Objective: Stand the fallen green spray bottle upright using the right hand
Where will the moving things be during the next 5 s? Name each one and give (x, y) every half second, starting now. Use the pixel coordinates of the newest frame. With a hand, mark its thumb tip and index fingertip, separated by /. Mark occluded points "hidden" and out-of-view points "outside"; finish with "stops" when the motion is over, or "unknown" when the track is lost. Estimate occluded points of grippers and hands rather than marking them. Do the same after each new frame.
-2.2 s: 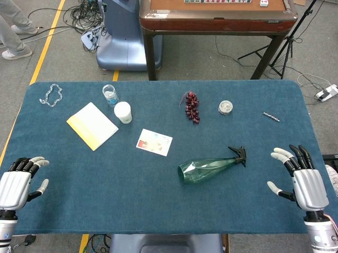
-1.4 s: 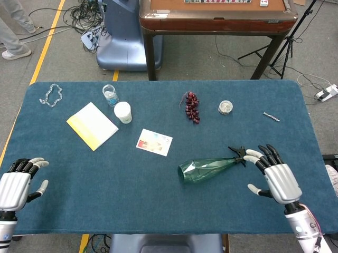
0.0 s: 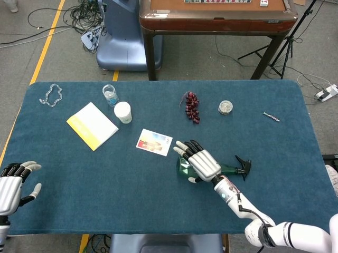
green spray bottle: (211, 169) (211, 161) (211, 157) (211, 157) (211, 157) (207, 157) (198, 159) (194, 161) (195, 162) (197, 162) (200, 159)
left robot hand: (40, 184)/(41, 167) (37, 184)/(37, 168) (36, 185)/(36, 169) (40, 186)/(41, 168) (42, 186)/(43, 169) (42, 187)/(43, 169) (41, 187)/(42, 169) (38, 187)/(39, 170) (36, 189)/(37, 172) stops
right robot hand: (189, 179)/(174, 148) (184, 162)/(172, 131) (187, 144)/(174, 112) (220, 149)/(204, 119) (233, 156)/(213, 131) (225, 162)/(204, 140) (210, 165)/(190, 144) (192, 162)/(173, 143) (179, 156)/(164, 142) (181, 149)/(169, 138) (196, 146)/(183, 130)

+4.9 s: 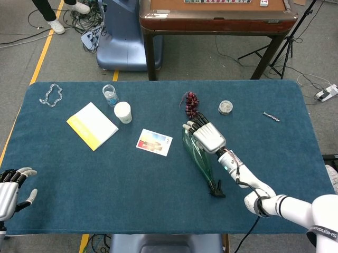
green spray bottle: (200, 159) (197, 159) (195, 160) (194, 161) (194, 161) (193, 161) (191, 157) (185, 148) (189, 148) (196, 151) (196, 153)
right robot hand: (196, 143)/(183, 126) (196, 158)/(182, 147) (198, 169)/(182, 162) (198, 176)/(183, 170) (197, 179)/(183, 174) (194, 178)/(183, 175) (191, 172)/(182, 167) (189, 159)/(179, 149) (193, 157)/(186, 144) (199, 157)/(194, 142) (197, 159)/(193, 145)

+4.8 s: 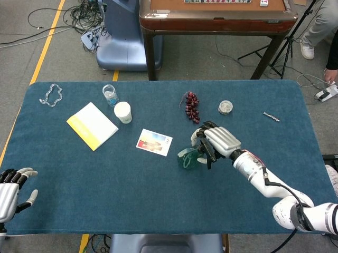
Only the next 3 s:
green spray bottle: (196, 153) (196, 152) (196, 151) (190, 150) stops
left robot hand: (36, 190)/(37, 173) (37, 190)/(38, 173) (37, 190)/(39, 173) (39, 190)/(40, 172) (37, 189)/(39, 172) (40, 185)/(41, 168) (42, 183)/(43, 166)
right robot hand: (198, 159)/(193, 145) (195, 159)/(191, 145) (198, 161)/(190, 139) (198, 161)/(188, 133) (204, 161)/(194, 129) (239, 159)/(233, 126) (267, 182)/(266, 150)

